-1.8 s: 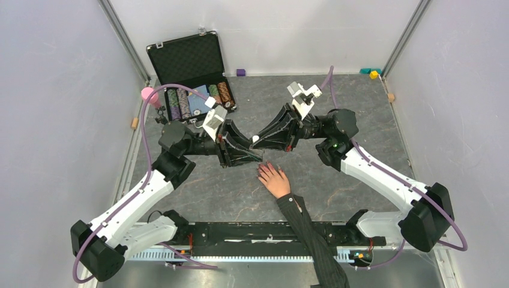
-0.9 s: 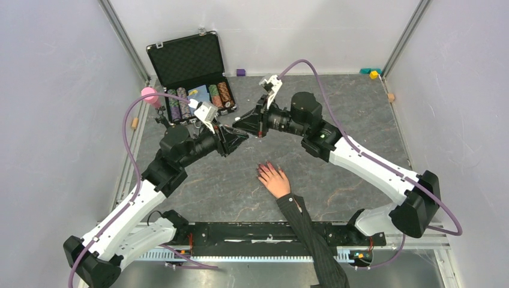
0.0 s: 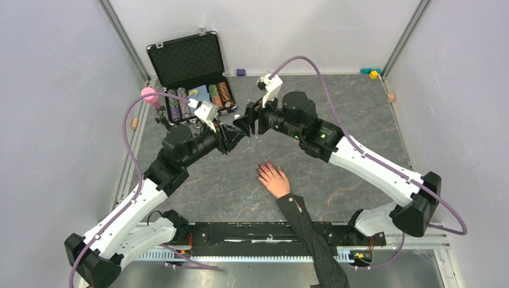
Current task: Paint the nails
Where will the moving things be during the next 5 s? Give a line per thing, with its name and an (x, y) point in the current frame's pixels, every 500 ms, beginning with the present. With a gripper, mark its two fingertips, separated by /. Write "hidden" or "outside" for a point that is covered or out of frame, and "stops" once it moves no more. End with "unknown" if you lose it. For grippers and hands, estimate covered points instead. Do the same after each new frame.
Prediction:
white-capped nail polish bottle: (237, 124) (247, 131) (251, 138) (252, 140) (246, 135) (236, 126) (236, 126) (246, 133) (249, 144) stops
robot's left gripper: (242, 128)/(246, 131) (250, 131)/(253, 135) (260, 144)/(260, 150) (260, 145)/(260, 151) (256, 138)/(257, 143) (240, 129)/(244, 132) (240, 126)/(244, 128) (250, 133)/(253, 137) (259, 151)/(258, 157) (259, 155)/(257, 161) (259, 155)/(258, 162)
robot's right gripper: (235, 120)/(247, 111) (250, 119)/(260, 103) (251, 140)/(249, 122) (247, 137)/(246, 134) (244, 132)/(244, 130) (232, 121)/(233, 120) (232, 115)/(239, 111) (252, 113)/(261, 99) (260, 145)/(254, 121) (251, 148)/(245, 133) (244, 147)/(244, 147)

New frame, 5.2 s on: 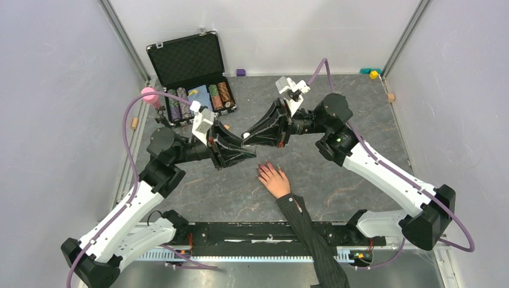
white-capped nail polish bottle: (248, 142) (238, 129) (234, 124) (245, 130) (253, 145) (252, 148) (247, 142) (237, 130) (237, 125) (245, 138) (248, 149)
robot's left gripper: (256, 146)/(257, 152) (242, 132)/(246, 135) (238, 129)/(242, 131) (255, 135)/(257, 139) (261, 153)/(260, 159) (261, 155)/(260, 161) (257, 144)/(258, 150) (242, 133)/(246, 136) (243, 127)/(247, 130) (257, 146)/(258, 152) (258, 155)/(258, 161)
robot's right gripper: (242, 139)/(242, 139) (234, 124)/(234, 124) (235, 122)/(241, 119) (257, 114)/(268, 100) (256, 148)/(253, 126) (250, 143)/(249, 141) (247, 136)/(247, 136) (235, 126)/(235, 126) (243, 121)/(249, 115) (247, 140)/(246, 120) (245, 153)/(239, 135)

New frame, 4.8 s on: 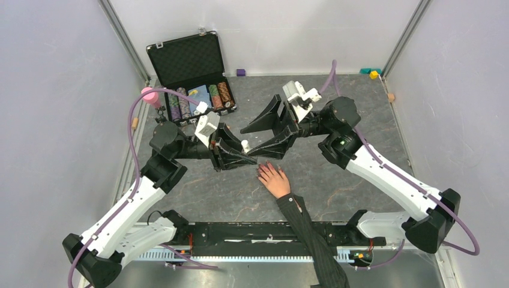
white-capped nail polish bottle: (247, 149) (247, 148) (244, 137) (240, 131) (241, 132) (246, 136) (248, 139) (250, 141) (267, 156) hidden hidden
robot's left gripper: (258, 153)/(258, 160) (258, 155)/(258, 161) (255, 143)/(256, 148) (244, 133)/(248, 136) (249, 132)/(252, 136) (255, 141)/(257, 146) (255, 140)/(257, 145) (252, 134)/(259, 146) (224, 126)/(243, 136) (192, 127)/(215, 128) (188, 128)/(212, 128)
robot's right gripper: (247, 151)/(241, 131) (241, 149)/(239, 144) (239, 139)/(239, 137) (233, 126)/(234, 124) (236, 119)/(247, 109) (243, 121)/(250, 107) (238, 131)/(240, 125) (245, 128)/(247, 125) (272, 139)/(274, 137) (256, 173)/(257, 170) (247, 180)/(248, 177)

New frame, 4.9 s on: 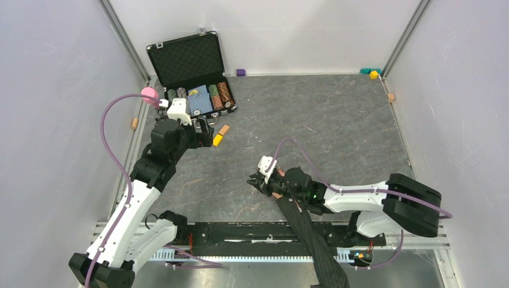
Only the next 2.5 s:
robot's left gripper: (189, 128)/(212, 128) (188, 129)/(211, 129) (188, 129)/(211, 129) (188, 129)/(211, 129) (183, 133)/(206, 130) (168, 131)/(193, 127)
robot's right gripper: (247, 179)/(249, 177) (247, 184)/(249, 181) (247, 187)/(250, 181) (244, 184)/(251, 172) (271, 153)/(282, 144) (325, 132)/(341, 130)

